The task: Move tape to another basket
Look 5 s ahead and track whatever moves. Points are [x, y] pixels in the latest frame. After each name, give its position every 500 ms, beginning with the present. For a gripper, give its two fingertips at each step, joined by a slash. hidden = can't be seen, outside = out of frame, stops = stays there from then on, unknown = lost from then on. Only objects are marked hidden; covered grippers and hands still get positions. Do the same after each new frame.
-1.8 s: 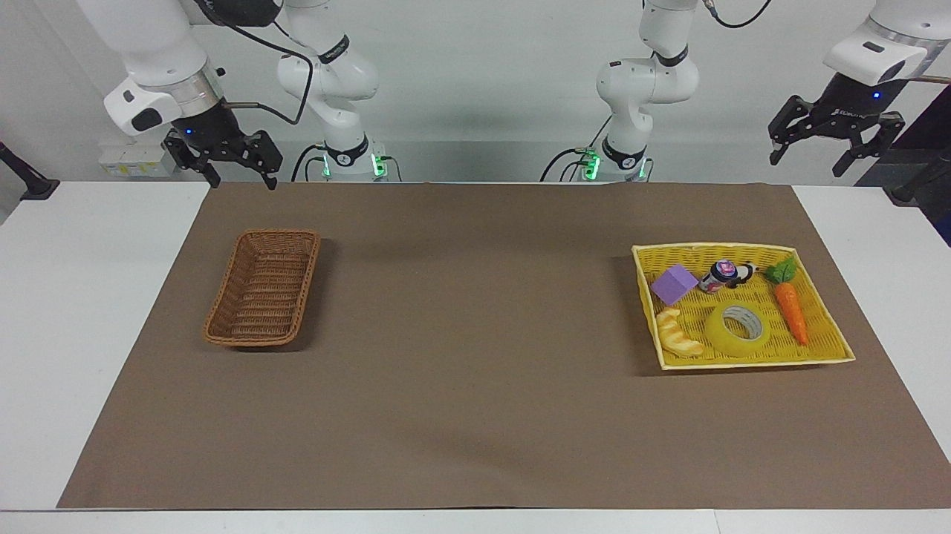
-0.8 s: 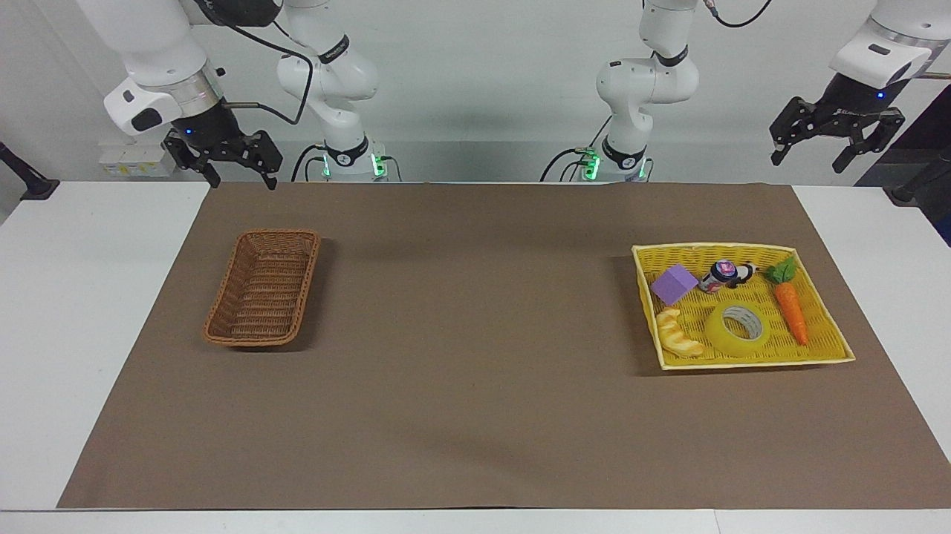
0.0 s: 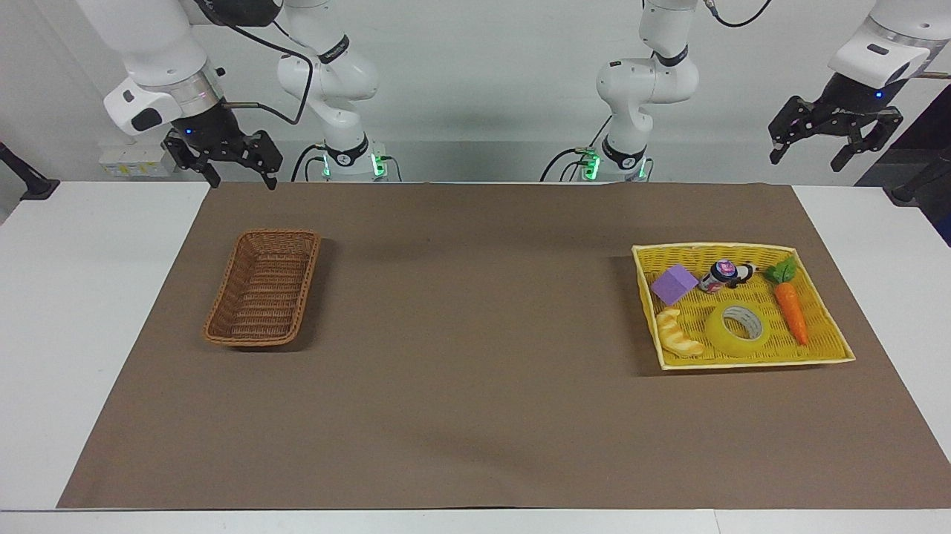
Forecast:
yellow tape roll: [737, 329] [737, 329] [737, 329] [737, 329] [737, 329] [737, 329] [737, 329] [737, 326] [729, 305] [655, 283] [582, 267]
robot's left gripper: [777, 160]/[835, 167] [777, 160]/[834, 167] [782, 164]/[840, 169] [777, 208]/[834, 213] [770, 274]/[822, 279] [759, 312]/[807, 316] [749, 326]/[789, 328] [754, 329]/[765, 330] [752, 312]/[763, 314] [670, 289]/[680, 291] [597, 277]/[605, 279]
robot's right gripper: [219, 183]/[272, 185] [219, 183]/[272, 185] [219, 183]/[272, 185] [219, 183]/[272, 185] [219, 183]/[272, 185] [219, 183]/[272, 185] [218, 183]/[271, 185] [216, 183]/[269, 185] [218, 184]/[271, 185] [257, 194]/[305, 188] [328, 233]/[365, 222]

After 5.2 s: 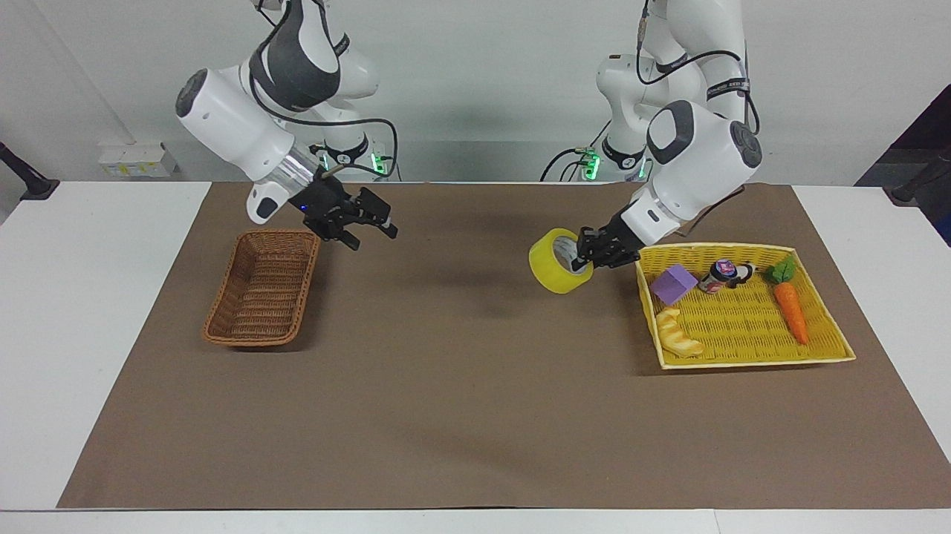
yellow tape roll: [560, 261] [534, 249] [529, 248] [529, 248] [529, 248] [529, 248] [526, 252] [520, 256] [470, 259] [394, 253] [329, 253]
robot's left gripper: [577, 270]/[585, 273] [548, 258]/[556, 260] [543, 255]/[551, 257] [543, 255]/[551, 257] [543, 254]/[551, 257] [542, 254]/[550, 256] [538, 250]/[556, 255] [550, 246]/[587, 256] [646, 267]/[693, 274] [767, 232]/[826, 235] [799, 185]/[859, 190]
robot's right gripper: [358, 245]/[393, 234] [447, 251]/[481, 236] [488, 239]/[521, 222] [488, 241]/[520, 226] [497, 242]/[527, 229] [511, 240]/[529, 231] [510, 243]/[528, 235] [505, 248]/[522, 241] [452, 252]/[470, 247] [379, 241]/[399, 237] [311, 239]/[335, 240]

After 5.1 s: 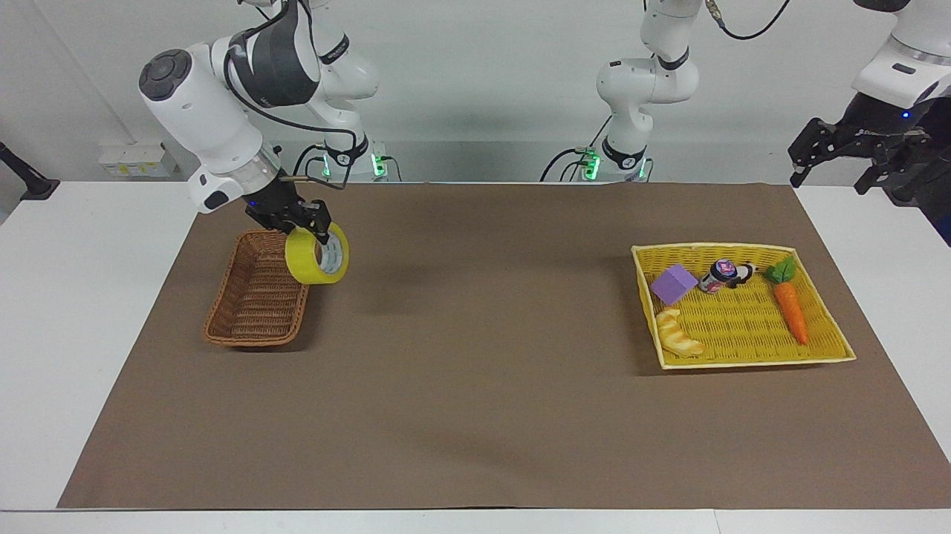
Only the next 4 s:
yellow tape roll: [316, 254] [268, 245] [265, 253] stops
robot's left gripper: [798, 184]/[858, 189] [789, 167]/[847, 173] stops
robot's right gripper: [299, 239]/[323, 241] [253, 230]/[276, 235] [251, 240]/[273, 244] [246, 249]/[272, 251] [221, 253]/[265, 256] [218, 243]/[268, 245] [221, 206]/[275, 208] [208, 161]/[265, 164] [200, 141]/[256, 141]

